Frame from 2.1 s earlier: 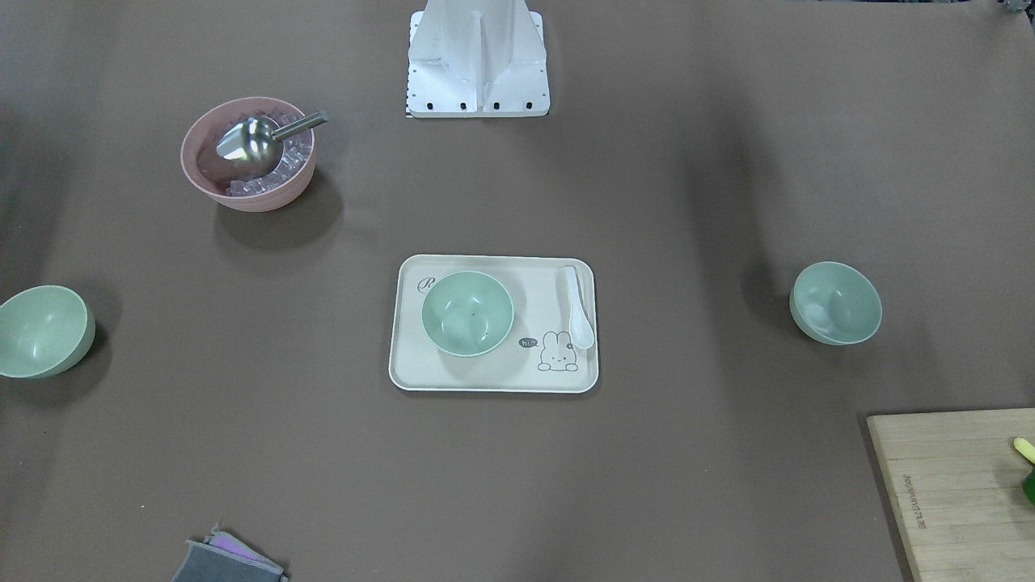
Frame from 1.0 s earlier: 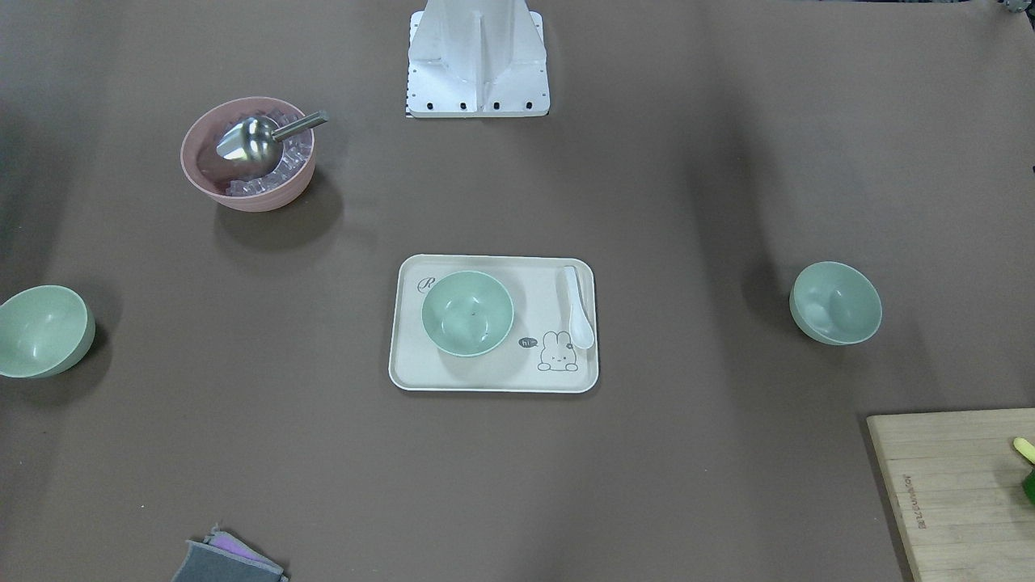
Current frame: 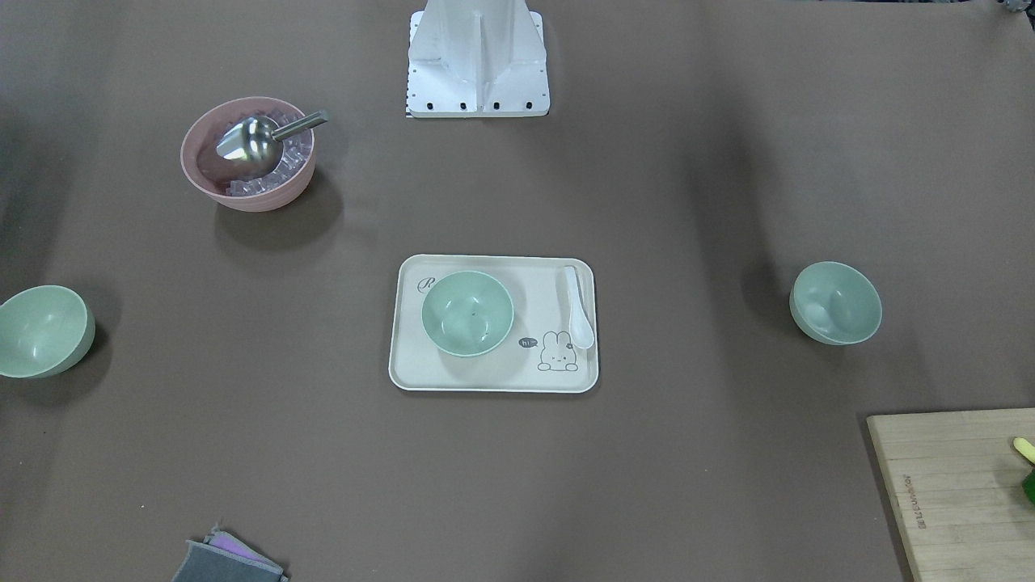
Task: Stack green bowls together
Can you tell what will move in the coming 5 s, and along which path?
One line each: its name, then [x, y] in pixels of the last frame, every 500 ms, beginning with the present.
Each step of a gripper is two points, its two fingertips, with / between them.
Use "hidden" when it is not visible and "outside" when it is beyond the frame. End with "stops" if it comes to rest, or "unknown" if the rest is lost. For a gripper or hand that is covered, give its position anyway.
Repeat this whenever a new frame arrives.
green bowl: [44, 331] [44, 331] [44, 331] [44, 331] [44, 331] [75, 332] [131, 334] [186, 336] [364, 305] [440, 298] [457, 305]
robot's left gripper: outside outside outside outside outside outside outside outside/[1012, 194] [997, 232]/[944, 223] [994, 248]/[940, 240] [992, 251]/[938, 243]
robot's right gripper: outside outside outside [2, 310]/outside [25, 335]/outside [32, 344]/outside [12, 347]/[9, 347] [119, 346]/[116, 345] [355, 302]/[352, 301] [433, 292]/[430, 291] [447, 298]/[435, 295]

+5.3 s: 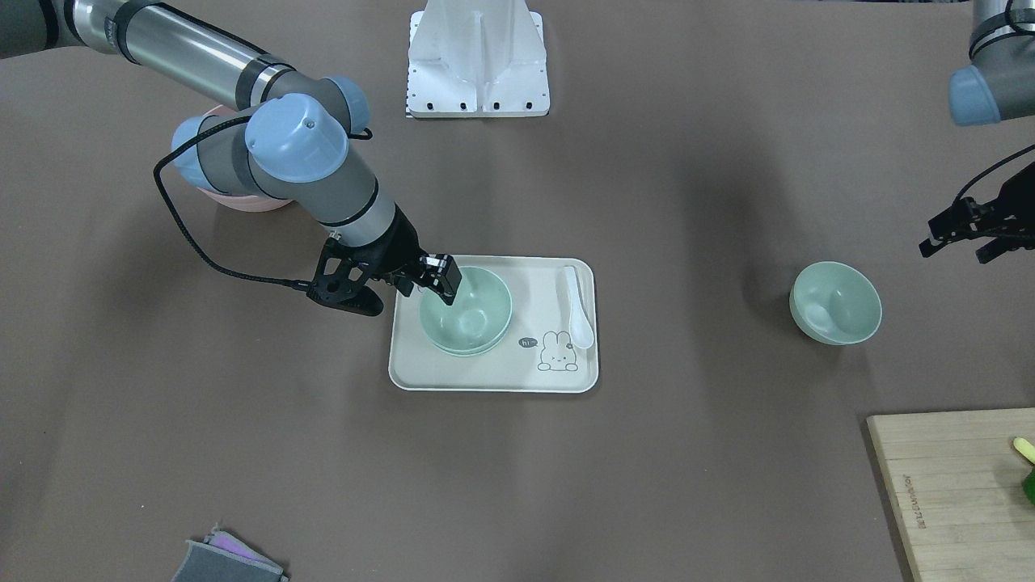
green bowl: [836, 302] [831, 303] [824, 304] [790, 308] [639, 280] [533, 266] [504, 272] [475, 278] [462, 290] [464, 301] [464, 301]
robot's left gripper: [976, 260]/[921, 253] [903, 286]/[851, 284] [867, 304]/[838, 305] [838, 306]/[836, 307] [692, 284]/[689, 285] [537, 256]/[534, 256] [512, 256]/[509, 256] [509, 274]/[506, 274] [524, 283]/[494, 279] [642, 284]/[585, 274] [885, 285]/[824, 266]
robot's right gripper: [450, 304]/[411, 296] [358, 315]/[305, 305] [319, 321]/[265, 312] [302, 325]/[249, 316] [165, 332]/[111, 328] [27, 335]/outside [2, 334]/outside [1, 335]/outside [0, 335]/outside outside outside

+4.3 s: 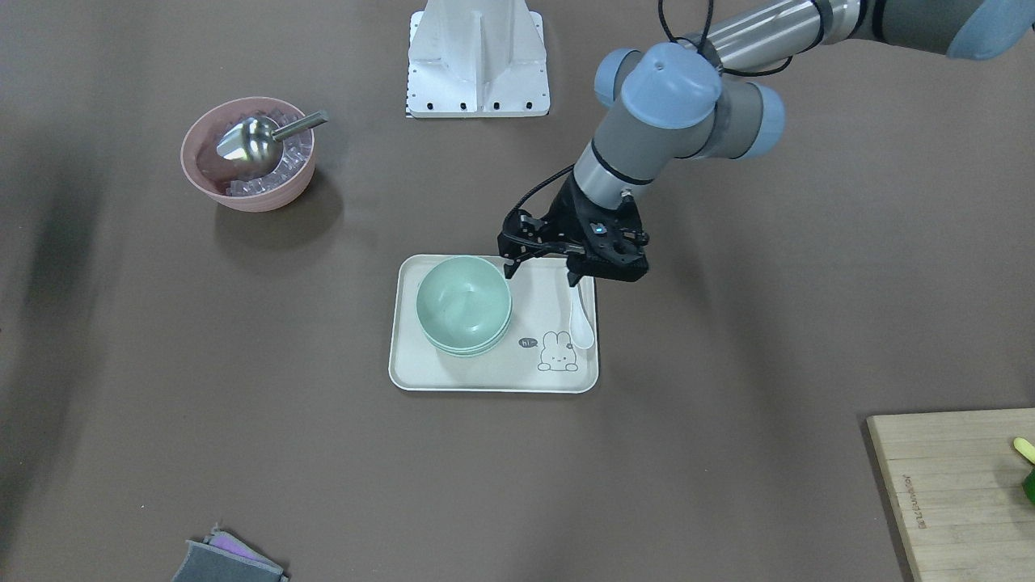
robot's left gripper: [568, 282]/[513, 274] [780, 287]/[723, 271] [1014, 271]/[947, 251] outside outside outside outside outside outside outside outside

